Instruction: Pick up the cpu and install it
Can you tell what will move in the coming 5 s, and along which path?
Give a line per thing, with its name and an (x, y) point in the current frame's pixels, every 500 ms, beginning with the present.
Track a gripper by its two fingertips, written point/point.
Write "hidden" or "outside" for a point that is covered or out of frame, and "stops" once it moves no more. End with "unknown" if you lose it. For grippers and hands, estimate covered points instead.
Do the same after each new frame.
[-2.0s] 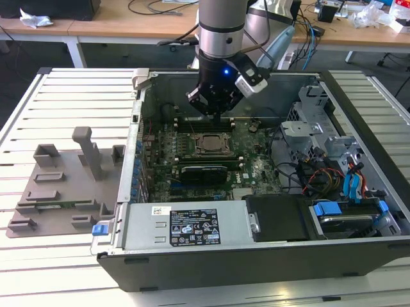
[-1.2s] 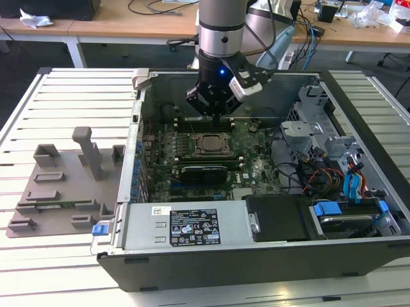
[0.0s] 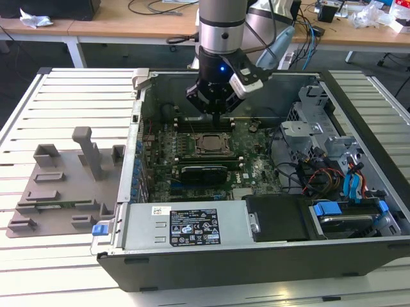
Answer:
gripper: (215, 126)/(215, 126) (216, 122)/(216, 122) (215, 122)/(215, 122) (210, 123)/(210, 123) (205, 123)/(205, 123) (202, 123)/(202, 123) (198, 123)/(198, 123) (193, 121)/(193, 121) (192, 118)/(192, 118) stops

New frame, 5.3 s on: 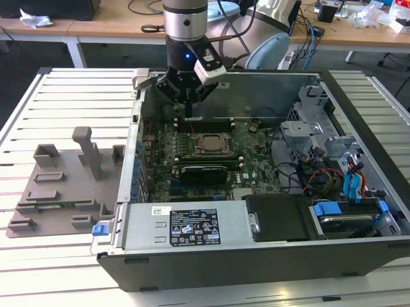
thin metal CPU socket lever: (193, 129) (193, 129) (193, 128) (193, 128) (193, 127) (197, 127) (203, 128) (208, 128) stops
gripper: (189, 116)/(188, 116) (186, 115)/(185, 115) (181, 115)/(181, 115) (181, 117)/(181, 117) (184, 117)/(184, 117) (192, 117)/(192, 117) (197, 117)/(197, 117) (202, 117)/(202, 117) (206, 117)/(206, 117) stops

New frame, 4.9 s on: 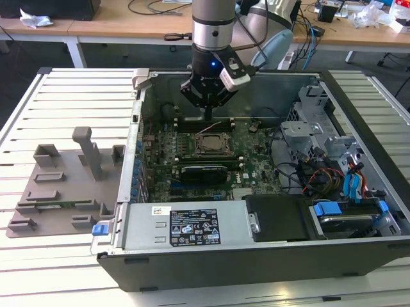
gripper: (208, 119)/(207, 119) (207, 119)/(207, 119) (207, 119)/(207, 119) (207, 120)/(207, 120) (207, 121)/(207, 121) (207, 123)/(207, 123) (207, 124)/(207, 124) (207, 126)/(206, 126) (207, 127)/(206, 127) (209, 128)/(208, 128) (212, 130)/(212, 130)

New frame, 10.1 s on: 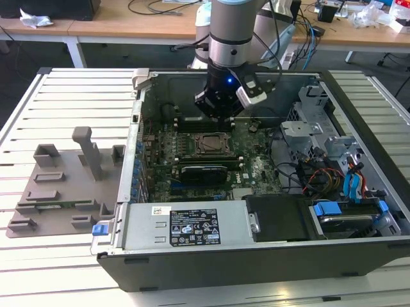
gripper: (220, 128)/(219, 128) (220, 125)/(220, 125) (222, 113)/(221, 113) (222, 111)/(222, 111) (222, 111)/(222, 111) (222, 110)/(222, 110) (223, 113)/(222, 113) (223, 118)/(223, 118) (224, 121)/(224, 121) (224, 123)/(224, 123) (225, 124)/(224, 124)

